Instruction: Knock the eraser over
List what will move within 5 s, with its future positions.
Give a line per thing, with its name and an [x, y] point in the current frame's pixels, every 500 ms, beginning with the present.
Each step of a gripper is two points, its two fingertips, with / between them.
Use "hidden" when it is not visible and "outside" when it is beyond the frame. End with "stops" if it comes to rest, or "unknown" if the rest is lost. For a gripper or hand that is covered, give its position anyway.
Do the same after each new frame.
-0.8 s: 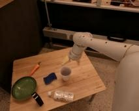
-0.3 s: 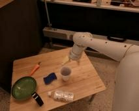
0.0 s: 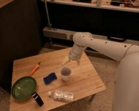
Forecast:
robot's right gripper: [63, 65]/[76, 64] [63, 65]/[76, 64] [63, 65]/[76, 64] [61, 65]/[75, 63] [51, 66]/[62, 62] [42, 72]/[48, 68] [42, 72]/[48, 68] [31, 79]/[37, 73] [16, 93]/[22, 86] [16, 103]/[21, 95] [20, 107]/[25, 99]

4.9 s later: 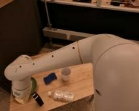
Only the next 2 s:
robot's right gripper: [20, 107]/[25, 99] [20, 110]/[25, 102] [23, 110]/[28, 102] [25, 110]/[29, 103] [28, 109]/[33, 101]

